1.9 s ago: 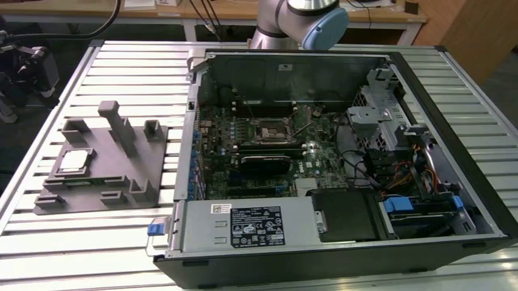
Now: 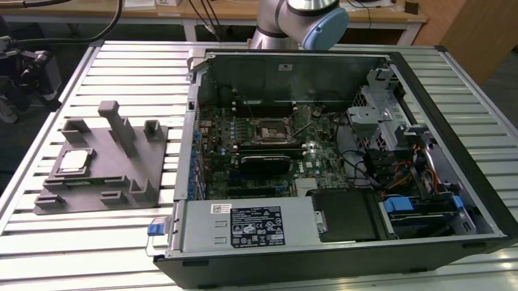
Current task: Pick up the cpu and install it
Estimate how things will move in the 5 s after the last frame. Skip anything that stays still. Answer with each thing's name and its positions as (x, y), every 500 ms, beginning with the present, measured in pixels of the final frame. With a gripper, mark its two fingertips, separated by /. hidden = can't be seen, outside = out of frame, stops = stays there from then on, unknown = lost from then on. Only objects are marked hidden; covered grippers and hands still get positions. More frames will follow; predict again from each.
gripper: (61, 115)/(36, 114) (62, 116)/(36, 115) (63, 116)/(37, 116) (63, 117)/(38, 117) (64, 118)/(38, 118) (64, 119)/(39, 118) (65, 120)/(40, 119) (66, 120)/(40, 120) (67, 122)/(42, 121) stops

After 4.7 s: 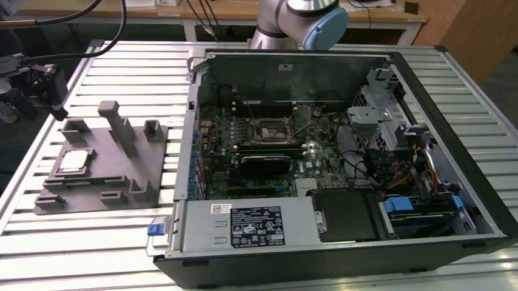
gripper: (68, 123)/(43, 123) (69, 125)/(44, 125) (70, 128)/(45, 128) (71, 129)/(46, 131) (71, 131)/(46, 133) (72, 133)/(47, 134) (77, 132)/(41, 134) (79, 133)/(40, 135) stops

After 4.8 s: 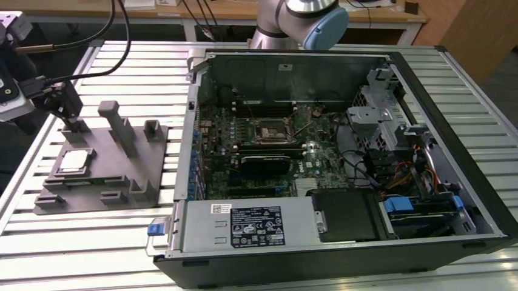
gripper: (81, 135)/(42, 137) (81, 136)/(43, 138) (82, 136)/(44, 139) (82, 137)/(44, 139) (83, 138)/(45, 140) (83, 139)/(46, 141) (84, 140)/(47, 142) (85, 140)/(47, 143) (85, 141)/(48, 143) (86, 142)/(49, 144) (87, 144)/(50, 147)

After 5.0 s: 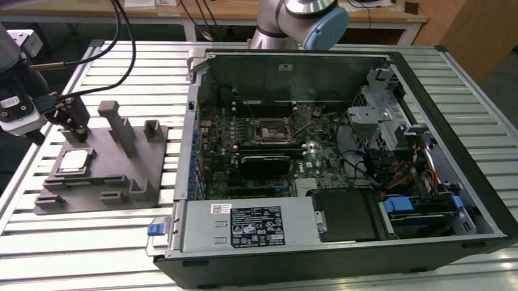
gripper: (87, 144)/(50, 147) (88, 147)/(52, 150) (91, 152)/(55, 155) (92, 154)/(57, 157) (94, 156)/(59, 159) (94, 158)/(59, 160) (94, 159)/(59, 161) (95, 160)/(61, 163) (96, 162)/(62, 164) (95, 163)/(63, 166) (92, 164)/(66, 166)

